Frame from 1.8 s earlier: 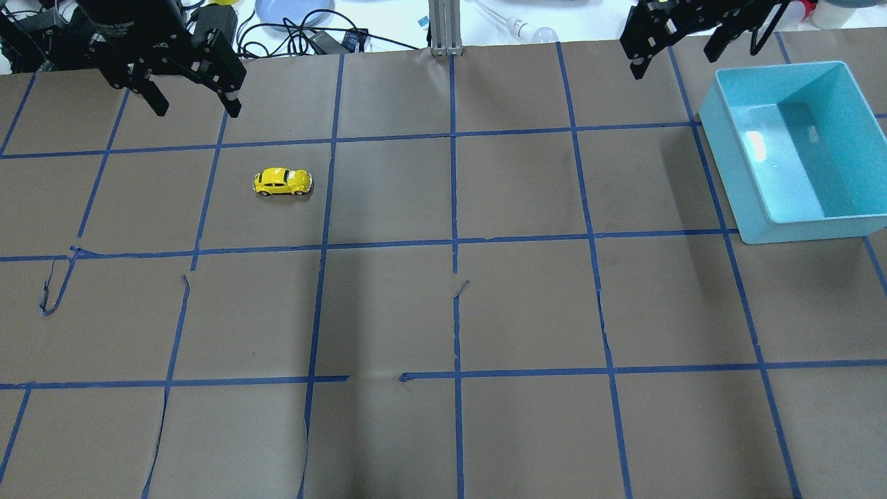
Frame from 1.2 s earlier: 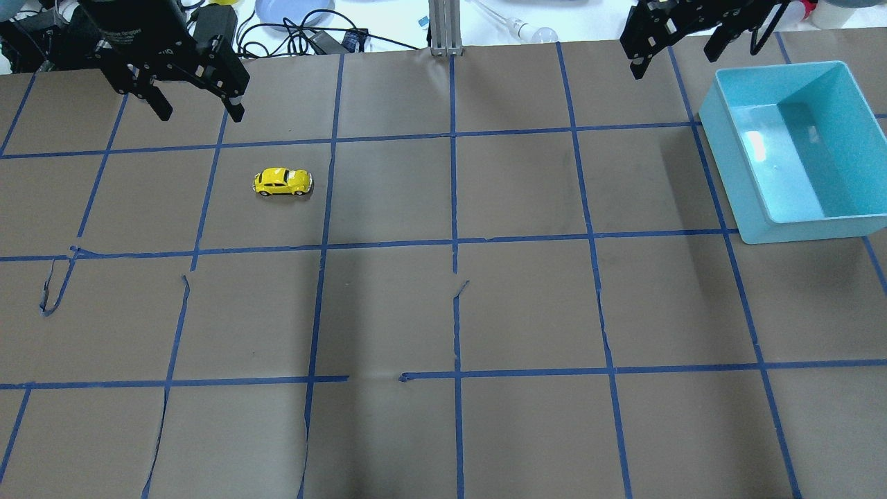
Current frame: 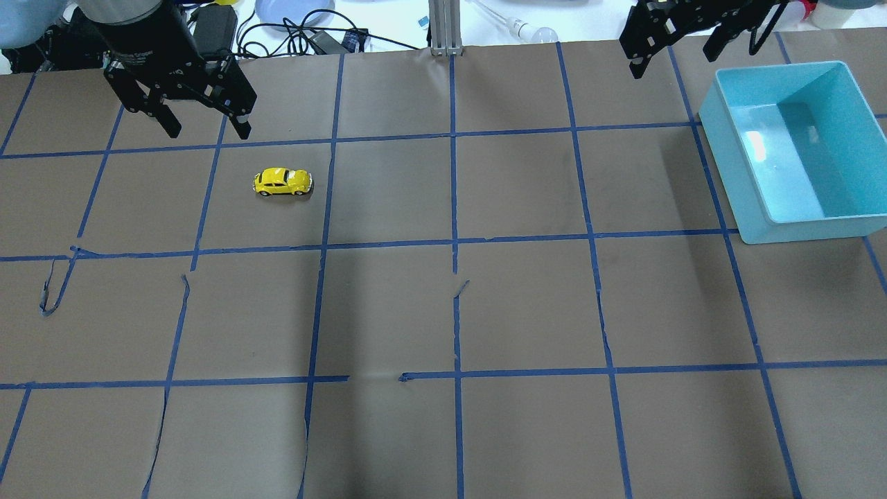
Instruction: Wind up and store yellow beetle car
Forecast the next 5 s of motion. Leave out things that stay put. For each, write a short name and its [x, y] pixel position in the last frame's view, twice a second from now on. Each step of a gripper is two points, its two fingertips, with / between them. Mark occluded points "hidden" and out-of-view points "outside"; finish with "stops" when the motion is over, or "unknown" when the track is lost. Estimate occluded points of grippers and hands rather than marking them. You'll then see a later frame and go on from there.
robot's left gripper: [180, 134]/[244, 134] [179, 133]/[243, 133] [178, 130]/[242, 129] [179, 127]/[242, 127] [187, 122]/[250, 104] [219, 128]/[261, 91] [252, 159]/[274, 118] [260, 180]/[277, 141] [272, 197]/[285, 160] [276, 196]/[285, 167] [287, 182]/[291, 164]

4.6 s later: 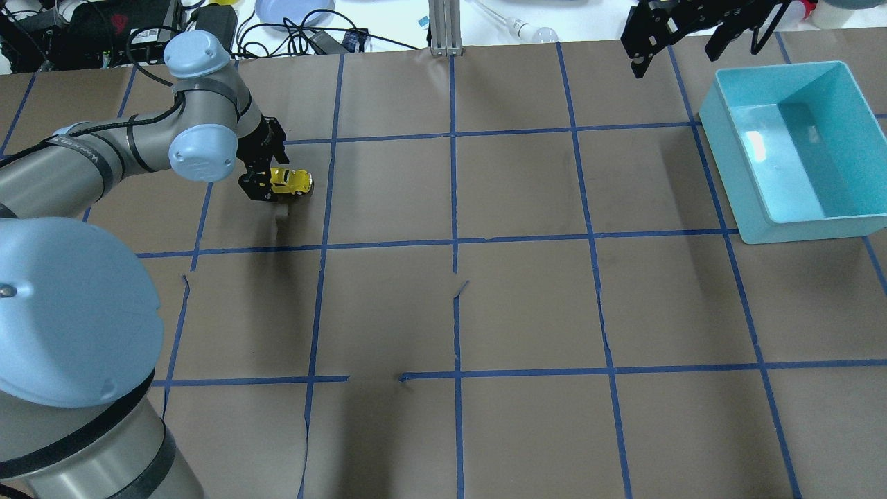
yellow beetle toy car: [283, 182] [294, 169] [310, 169] [327, 170] [337, 171] [311, 172] [284, 173] [251, 176] [214, 180] [179, 186] [150, 193]
robot's left gripper: [277, 196]/[285, 168] [290, 178]/[293, 160] [333, 162]/[334, 143] [348, 170]/[350, 152] [337, 178]/[339, 160] [308, 180]/[312, 162] [279, 181]/[284, 163] [243, 182]/[247, 164] [207, 189]/[212, 171] [176, 194]/[182, 176] [145, 202]/[152, 184]

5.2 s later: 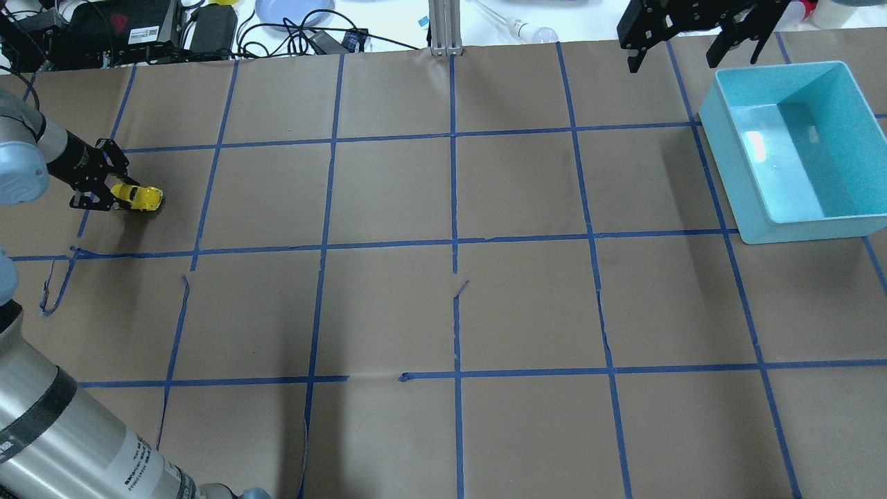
yellow beetle toy car: [136, 197] [166, 199] [276, 205] [395, 212] [449, 215] [501, 218] [514, 219] [514, 219] [514, 219] [515, 217] [551, 199]
robot's left gripper: [131, 206]/[138, 187] [111, 202]/[124, 164] [99, 195]/[113, 152] [93, 190]/[107, 147] [91, 183]/[105, 139] [125, 147]/[156, 107] [153, 104]/[212, 87] [185, 96]/[249, 92] [211, 149]/[275, 148] [203, 157]/[268, 155] [200, 157]/[265, 156]
robot's right gripper: [634, 67]/[707, 63] [634, 67]/[707, 63] [634, 68]/[707, 64] [634, 68]/[706, 64] [633, 70]/[705, 65] [633, 105]/[687, 79] [607, 164]/[625, 123] [535, 198]/[540, 156] [525, 223]/[521, 182] [525, 237]/[521, 200] [528, 214]/[526, 193]

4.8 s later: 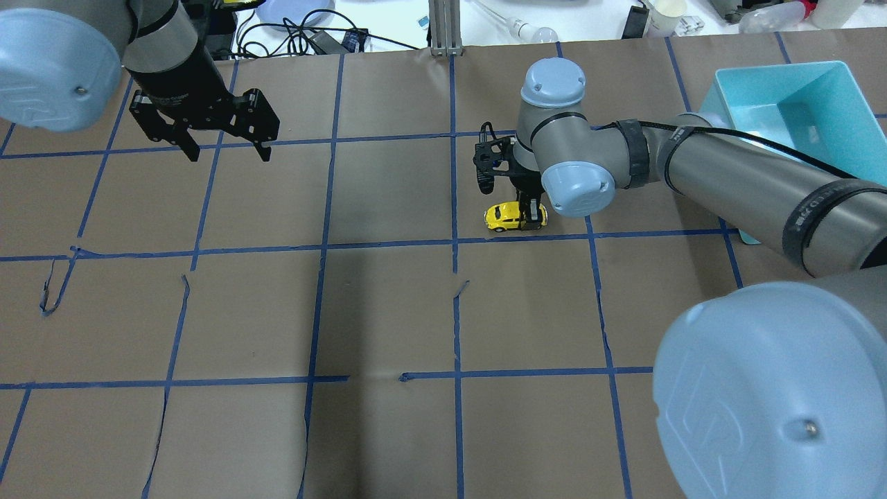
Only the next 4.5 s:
yellow beetle toy car: [516, 216] [621, 166] [727, 115] [793, 108] [797, 141] [790, 161] [784, 169] stops
robot's right gripper: [524, 227]/[522, 206] [577, 158]/[576, 136] [728, 99]/[728, 76] [809, 124]/[808, 101] [811, 155]/[808, 133] [802, 175]/[795, 155] [822, 166]/[811, 127] [804, 140]/[797, 92] [687, 132]/[706, 86] [615, 105]/[671, 71]

